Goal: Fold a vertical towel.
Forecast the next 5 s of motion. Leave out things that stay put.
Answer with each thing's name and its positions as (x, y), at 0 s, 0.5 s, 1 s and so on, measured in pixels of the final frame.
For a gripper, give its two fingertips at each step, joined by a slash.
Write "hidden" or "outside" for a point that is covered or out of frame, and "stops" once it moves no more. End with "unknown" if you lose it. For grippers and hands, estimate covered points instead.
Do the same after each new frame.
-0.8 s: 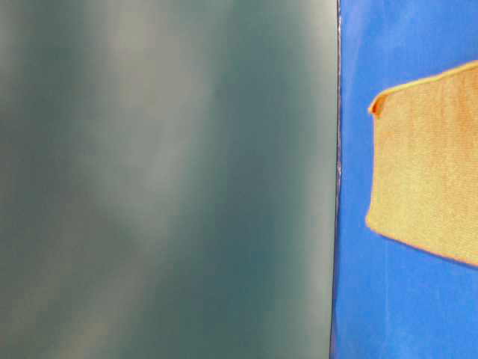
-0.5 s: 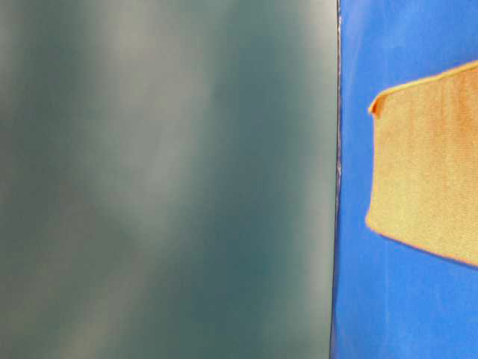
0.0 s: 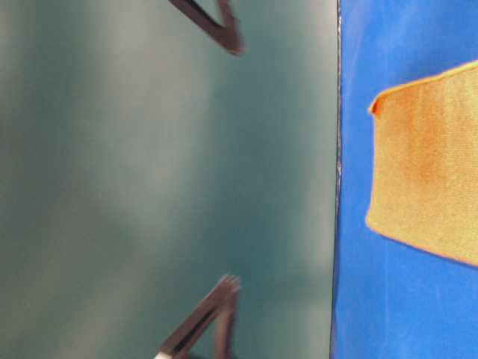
orange towel: (429, 163) (428, 162) (426, 161) (422, 161) (412, 164) (400, 166) (396, 164) (421, 166) (442, 168) stops
left gripper: (229, 277)/(238, 280) (287, 255)/(294, 257) (345, 232)/(351, 235) (368, 218)/(372, 220) (338, 214)/(342, 217) (308, 212)/(313, 215) (313, 228)/(319, 232) (378, 250)/(386, 255) (420, 258)/(435, 265) (403, 261)/(434, 271) (353, 277)/(382, 295)
right gripper: (235, 53)/(240, 51) (290, 76)/(294, 73) (344, 99)/(348, 96) (365, 113)/(369, 110) (338, 115)/(342, 112) (310, 113)/(314, 110) (309, 99)/(314, 96) (366, 94)/(373, 91) (407, 98)/(417, 93) (391, 101)/(408, 95) (329, 99)/(347, 88)

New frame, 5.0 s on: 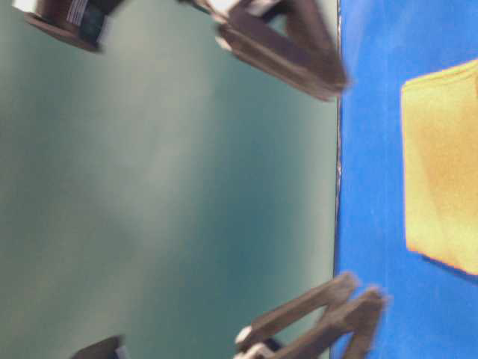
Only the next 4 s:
left gripper: (353, 277)/(382, 295) (193, 350)/(201, 353) outside outside outside outside outside outside outside
right gripper: (329, 99)/(347, 88) (158, 34)/(165, 29) outside outside outside outside outside outside outside

